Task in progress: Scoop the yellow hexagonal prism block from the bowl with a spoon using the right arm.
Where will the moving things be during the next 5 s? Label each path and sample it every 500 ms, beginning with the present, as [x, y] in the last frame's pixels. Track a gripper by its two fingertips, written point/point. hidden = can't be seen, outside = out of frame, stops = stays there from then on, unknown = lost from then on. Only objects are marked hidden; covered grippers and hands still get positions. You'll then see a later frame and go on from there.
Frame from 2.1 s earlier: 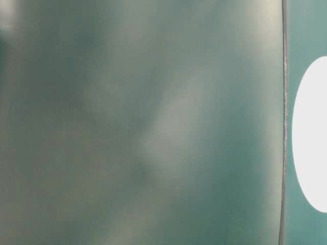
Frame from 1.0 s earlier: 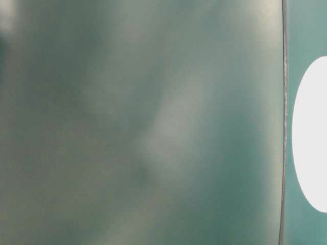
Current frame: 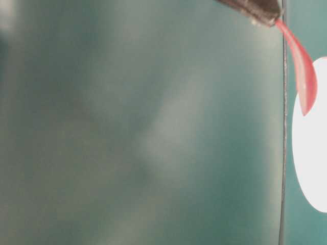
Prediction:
red plastic spoon: [295, 47] [300, 62] [308, 76] [323, 84] [325, 81] [325, 86] [325, 97] [324, 107] [324, 116] [320, 123] [318, 126]
robot's right gripper: [271, 10]/[264, 23] [256, 33]/[255, 39] [280, 63]/[275, 66] [300, 74]/[293, 76] [306, 75]/[298, 76] [312, 84]/[303, 84] [310, 98]/[301, 97] [304, 107]/[295, 105] [301, 109]/[292, 106] [296, 114]/[288, 111] [293, 117]/[285, 113]

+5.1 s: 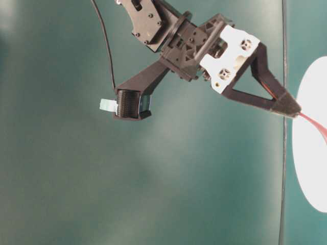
red plastic spoon: [318, 126] [311, 129] [310, 130] [308, 133] [306, 135] [304, 136] [298, 138] [282, 140] [255, 138] [203, 118] [158, 97]
yellow hexagonal block: hidden [326, 181] [326, 181] [324, 183] [322, 183] [320, 184] [312, 182] [294, 182] [263, 180] [209, 157] [162, 131]
robot's right gripper: [294, 117]/[285, 113] [286, 117]/[278, 114] [285, 117]/[277, 114] [283, 120]/[275, 117] [279, 124]/[271, 120] [279, 124]/[271, 120] [268, 124]/[262, 120] [265, 124]/[259, 120] [232, 121]/[229, 118] [173, 102]/[175, 101] [125, 62]/[132, 65]

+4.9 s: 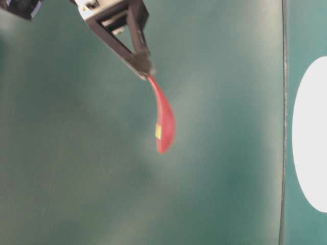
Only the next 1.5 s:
red plastic spoon: [159, 97] [156, 95] [153, 92] [151, 89]
yellow hexagonal block: [163, 132] [160, 129] [157, 126] [154, 122]
robot's right gripper: [136, 72]/[142, 74] [119, 56]/[127, 60] [121, 57]/[129, 61] [124, 58]/[132, 63]

